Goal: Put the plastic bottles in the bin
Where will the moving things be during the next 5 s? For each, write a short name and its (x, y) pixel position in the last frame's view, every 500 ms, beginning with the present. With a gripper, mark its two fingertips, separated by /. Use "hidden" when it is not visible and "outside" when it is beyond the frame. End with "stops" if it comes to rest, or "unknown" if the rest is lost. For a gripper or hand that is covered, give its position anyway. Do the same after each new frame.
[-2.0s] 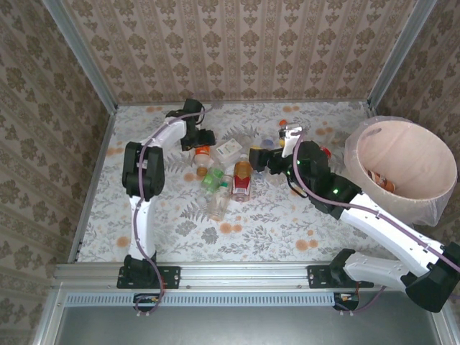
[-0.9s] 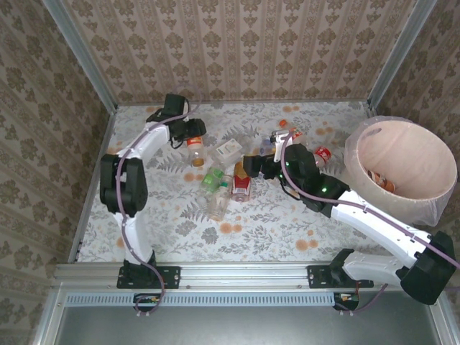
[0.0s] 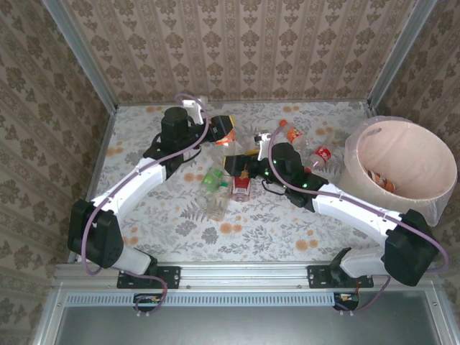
orange-label bottle with gold cap: (226, 141) (232, 141) (236, 141) (239, 141) (259, 133) (310, 113) (367, 109) (399, 127) (391, 145) (387, 146) (383, 174)
robot's left gripper: (224, 121)/(233, 120) (231, 120)/(239, 119) (234, 121)/(241, 120) (235, 121)/(242, 120) (230, 118)/(242, 116) (211, 121)/(229, 116) (195, 132)/(212, 120) (191, 137)/(208, 123) (189, 140)/(205, 124) (175, 147)/(193, 131) (169, 154)/(188, 137)
robot's right gripper: (225, 158)/(245, 154) (221, 153)/(239, 150) (221, 143)/(234, 139) (222, 144)/(232, 141) (244, 139)/(256, 138) (293, 118)/(307, 118) (352, 109)/(369, 114) (387, 128)/(403, 137) (376, 151)/(390, 160) (373, 146)/(389, 156) (372, 140)/(394, 154)

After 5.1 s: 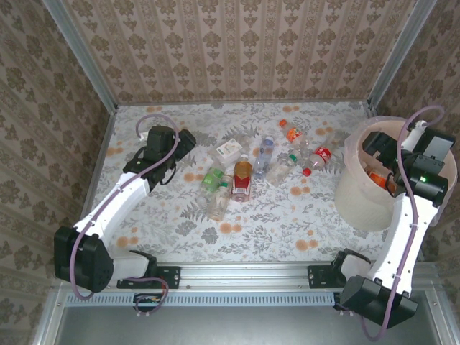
bright green-label bottle: (211, 183) (211, 183) (211, 183) (210, 183) (207, 186) (207, 186) (206, 181) (207, 162) (217, 148) (223, 147) (224, 147)
robot's left gripper: (169, 155)/(188, 138) (175, 161)/(197, 150) (198, 175)/(219, 176) (205, 173)/(223, 173) (196, 175)/(215, 174) (198, 176)/(216, 175) (200, 170)/(213, 169) (200, 141)/(212, 139) (211, 129)/(221, 128) stops
robot's right gripper: (372, 140)/(395, 154) (337, 124)/(360, 126) (299, 133)/(321, 128) (298, 138)/(323, 129) (293, 140)/(317, 131) (279, 147)/(301, 136) (268, 156)/(289, 143) (242, 159)/(262, 148) (220, 162)/(237, 152) (208, 156)/(224, 144) (207, 152)/(218, 143)

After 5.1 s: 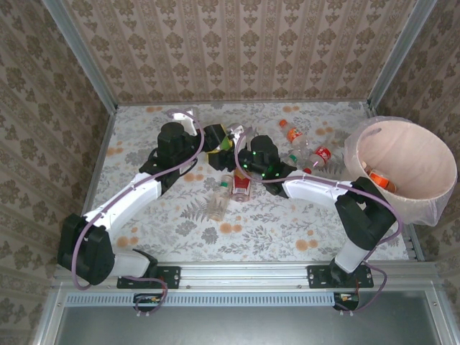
bright green-label bottle: (224, 147) (226, 146) (255, 125) (331, 112) (383, 130) (394, 155) (398, 183) (400, 183) hidden hidden hidden
robot's left gripper: (214, 129)/(224, 127) (209, 129)/(225, 125) (190, 126)/(209, 123) (186, 131)/(205, 126) (186, 144)/(206, 136) (188, 164)/(208, 156) (192, 183)/(214, 178) (192, 189)/(216, 187) (197, 195)/(222, 198) (209, 207)/(230, 217) (210, 206)/(225, 212)
robot's right gripper: (207, 151)/(218, 143) (215, 152)/(226, 145) (249, 135)/(262, 130) (321, 118)/(339, 118) (376, 135)/(396, 141) (389, 153)/(412, 160) (389, 154)/(418, 163) (383, 142)/(417, 156) (331, 127)/(360, 132) (316, 129)/(344, 131) (316, 129)/(344, 132)

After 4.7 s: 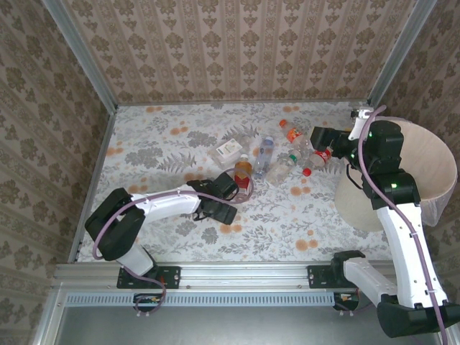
slim clear bottle with green neck band and white cap: (220, 199) (218, 199) (207, 179) (216, 147) (232, 141) (238, 142) (239, 143) (257, 143) (320, 132) hidden hidden
robot's left gripper: (208, 206)/(228, 215) (210, 205)/(222, 210) (202, 184)/(215, 186) (214, 159)/(221, 160) (231, 152)/(235, 155) (235, 154)/(239, 158) (236, 154)/(240, 158) (233, 152)/(243, 158) (211, 152)/(228, 151) (204, 155)/(222, 150) (205, 160)/(223, 153)
robot's right gripper: (316, 129)/(344, 131) (313, 130)/(341, 132) (298, 127)/(322, 131) (268, 124)/(288, 123) (232, 118)/(247, 117) (227, 118)/(236, 118) (231, 120)/(237, 120) (248, 120)/(257, 119) (325, 98)/(339, 98) (388, 105)/(405, 107) (419, 132)/(436, 134)

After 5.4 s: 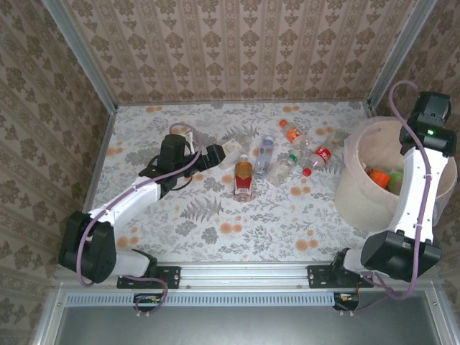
bright green-label bottle: (400, 183) hidden hidden hidden hidden hidden hidden hidden (379, 170) stops
square clear bottle with white label: (231, 150) (231, 150) (231, 150) (231, 149) (231, 148) (231, 146) (229, 147) (226, 149) (224, 151) (230, 142) (236, 138)
robot's left gripper: (205, 160)/(223, 152) (205, 162)/(223, 154) (201, 163)/(220, 155) (201, 148)/(223, 146) (214, 145)/(232, 159) (212, 145)/(228, 160) (214, 147)/(227, 160) (215, 144)/(227, 157) (204, 155)/(218, 166) (201, 147)/(218, 156) (215, 146)/(232, 157)
robot's right gripper: (428, 147)/(447, 147) (420, 148)/(452, 148) (388, 127)/(426, 129) (330, 121)/(362, 126) (312, 126)/(338, 131) (316, 128)/(342, 133) (315, 130)/(342, 135) (313, 132)/(339, 137) (296, 131)/(319, 136) (269, 129)/(287, 138) (241, 125)/(255, 134)

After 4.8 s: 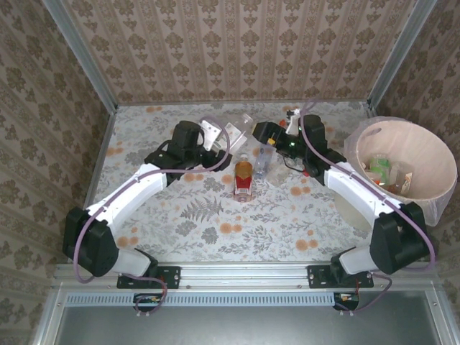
square clear bottle with white label: (234, 137) (240, 139) (241, 139) (247, 133) (320, 111) (389, 109) (396, 134) (384, 152) (379, 158) (377, 153) (377, 147)
robot's left gripper: (211, 145)/(228, 155) (217, 145)/(234, 155) (218, 146)/(235, 156) (218, 143)/(240, 155) (204, 133)/(226, 141) (206, 137)/(229, 143) (210, 133)/(232, 137) (211, 136)/(233, 138) (207, 141)/(229, 140) (207, 154)/(230, 150) (223, 174)/(246, 172)
robot's right gripper: (253, 130)/(268, 139) (234, 127)/(249, 135) (235, 126)/(244, 132) (239, 124)/(248, 128) (317, 95)/(331, 98) (388, 96)/(402, 103) (401, 126)/(417, 135) (375, 132)/(396, 144) (366, 121)/(392, 134) (323, 113)/(349, 119) (282, 120)/(307, 120)

